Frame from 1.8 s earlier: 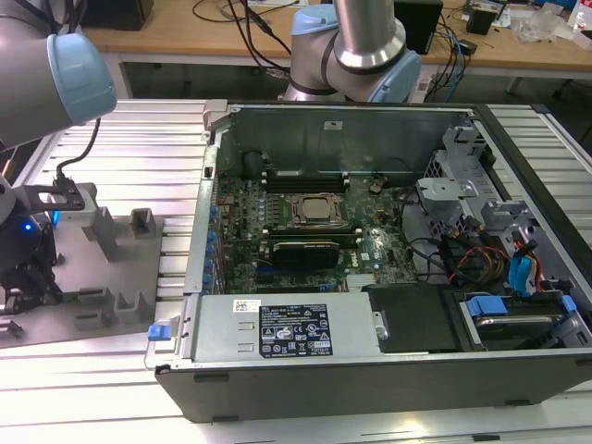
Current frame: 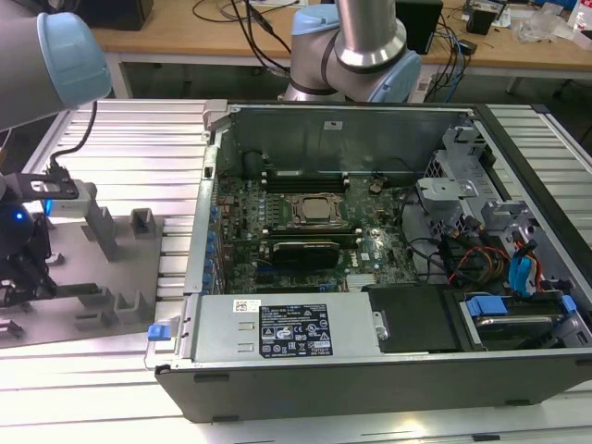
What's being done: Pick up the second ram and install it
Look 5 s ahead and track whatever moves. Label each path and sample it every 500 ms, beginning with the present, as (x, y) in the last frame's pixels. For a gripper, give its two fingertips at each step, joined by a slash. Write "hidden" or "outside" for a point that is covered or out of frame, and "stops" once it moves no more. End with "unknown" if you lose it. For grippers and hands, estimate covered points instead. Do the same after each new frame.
green RAM stick: (44, 292) (40, 284) (36, 276) (33, 272) (26, 264) (17, 253) (5, 239) (2, 226) (1, 213) (1, 200) (0, 187)
robot gripper: (43, 295)/(45, 289) (39, 286)/(41, 280) (34, 279)/(37, 272) (30, 275)/(33, 268) (23, 267)/(26, 260) (14, 256)/(17, 250) (3, 242)/(6, 235) outside outside outside outside

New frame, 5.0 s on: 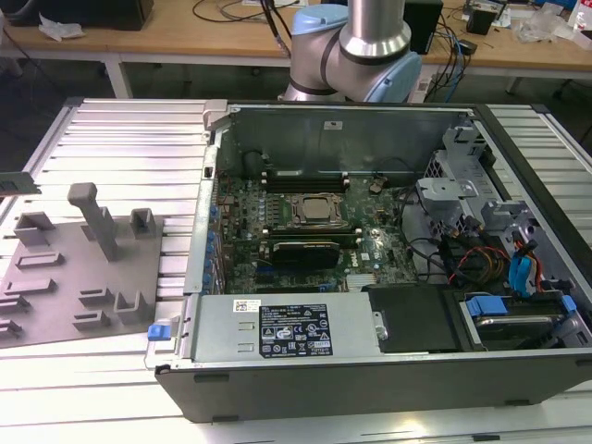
green RAM stick: (0, 187) (0, 186) (14, 186) (36, 186) (61, 186) (86, 186) (111, 186) (126, 186) (148, 186) (173, 185) (201, 185)
robot gripper: outside outside outside (34, 188)/(38, 180) (60, 188)/(63, 180) (85, 188)/(89, 180) (111, 188)/(114, 180) (126, 188)/(129, 180) (148, 188)/(150, 180) (173, 188)/(175, 180) (202, 188)/(203, 180)

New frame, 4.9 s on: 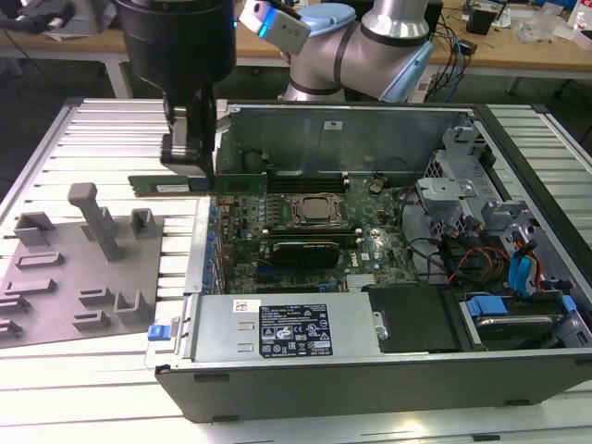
green RAM stick: (198, 185) (215, 185) (234, 185) (254, 185) (275, 185) (306, 186) (329, 187) (338, 186) (349, 186) (362, 188) (370, 190)
robot gripper: (198, 188)/(200, 180) (216, 188)/(217, 180) (235, 188)/(236, 180) (256, 188)/(257, 180) (277, 188)/(278, 180) (308, 188)/(309, 181) (332, 189)/(332, 182) (340, 188)/(340, 181) (352, 188)/(352, 181) (365, 190)/(365, 184) (374, 192)/(374, 185)

